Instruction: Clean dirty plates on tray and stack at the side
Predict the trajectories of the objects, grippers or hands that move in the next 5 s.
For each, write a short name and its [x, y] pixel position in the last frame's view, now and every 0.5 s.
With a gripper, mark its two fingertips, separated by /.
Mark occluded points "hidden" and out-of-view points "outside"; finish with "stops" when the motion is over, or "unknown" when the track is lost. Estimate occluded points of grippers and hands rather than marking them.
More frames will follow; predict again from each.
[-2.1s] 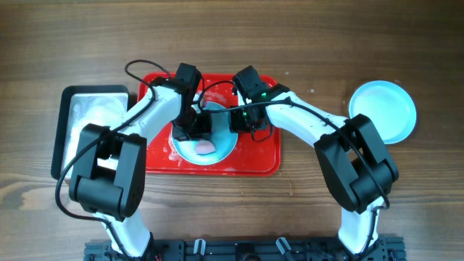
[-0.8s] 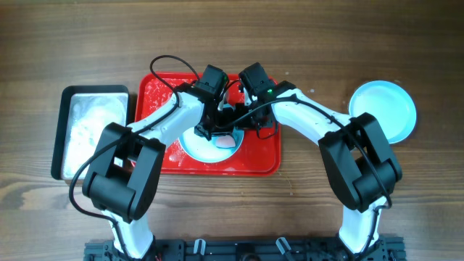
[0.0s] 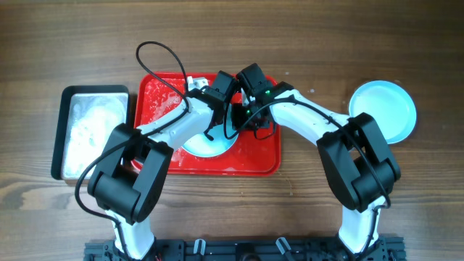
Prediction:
light blue plate: [208, 126] [207, 126] [206, 125] [205, 128] [203, 128] [204, 130] [204, 131] [202, 127] [203, 124] [205, 132] [210, 136]
pink sponge: hidden hidden [197, 130] [201, 128] [188, 130] [186, 130] [189, 138] [191, 141] hidden [190, 135] [212, 152]
robot's left gripper: [197, 116]/[197, 116] [218, 128]/[218, 128] [187, 115]/[188, 115] [211, 131]/[211, 131] [181, 125]/[181, 125] [182, 124]/[182, 124] [199, 139]/[199, 139] [188, 131]/[188, 131] [181, 110]/[181, 110] [182, 130]/[182, 130] [211, 149]/[211, 149]

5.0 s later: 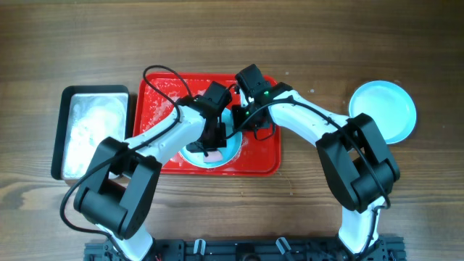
light blue plate: [210, 136] [206, 132] [204, 129] [205, 132] [203, 129] [201, 127] [202, 130] [222, 112] [242, 94] [257, 80] [252, 82]
pink sponge: [212, 152] hidden hidden [215, 144] [203, 138] [183, 126] [164, 110] [166, 113] [169, 116] [171, 119] [172, 118]
robot's left gripper: [211, 149]/[211, 149] [200, 144]/[200, 144] [178, 124]/[178, 124] [218, 122]/[218, 122] [205, 145]/[205, 145] [175, 122]/[175, 122] [157, 103]/[157, 103] [161, 108]/[163, 108] [166, 113]/[166, 113] stops
robot's right gripper: [237, 127]/[237, 127] [234, 128]/[234, 128] [234, 128]/[234, 128] [235, 128]/[235, 128] [232, 129]/[233, 129] [232, 128]/[232, 128] [233, 128]/[233, 128] [272, 87]/[273, 87] [281, 78]/[281, 78] [274, 76]/[274, 76] [274, 76]/[274, 76]

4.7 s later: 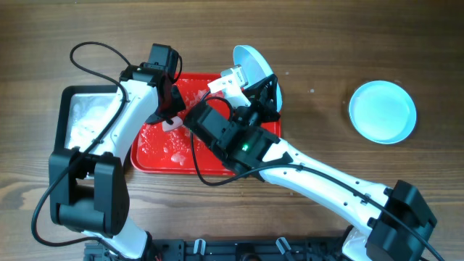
light blue plate: [257, 80] [249, 83] [231, 109] [280, 86] [322, 79] [357, 79] [376, 94] [381, 108] [383, 112] stops
pink sponge: [171, 119] [173, 118] [162, 116] [115, 115] [102, 123] [100, 131] [102, 131] [98, 129] [96, 127] hidden hidden
robot's left gripper: [166, 113]/[167, 113] [168, 112]/[169, 112] [159, 111]/[159, 111] [104, 107]/[104, 107] [96, 123]/[96, 123] [91, 127]/[91, 126] [79, 136]/[105, 118] [73, 124]/[101, 101] [75, 107]/[106, 82] [108, 107]/[146, 96] [110, 107]/[147, 96]
robot's right gripper: [274, 76]/[274, 76] [268, 80]/[268, 80] [264, 103]/[264, 103] [313, 91]/[314, 91] [381, 87]/[381, 88] [392, 97]/[392, 97] [405, 117]/[406, 117] [408, 129]/[409, 131] [398, 121]/[406, 130] [402, 104]/[450, 114] [379, 110]/[413, 122]

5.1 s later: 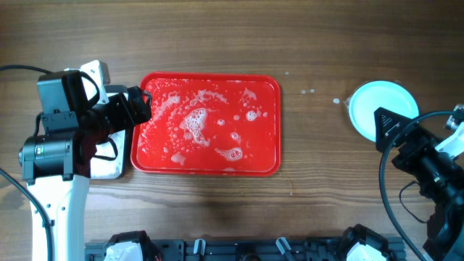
robot's left gripper: [110, 107]/[147, 96] [110, 107]/[147, 96] [110, 107]/[147, 96] [110, 107]/[147, 96] [110, 107]/[147, 96] [121, 109]/[159, 101] [98, 103]/[142, 102] [122, 136]/[159, 137] [125, 138]/[161, 139] [125, 138]/[161, 139] unknown
robot's right gripper: [379, 110]/[409, 125] [361, 107]/[403, 106] [330, 127]/[371, 117] [322, 136]/[360, 129] [329, 133]/[366, 131] stops

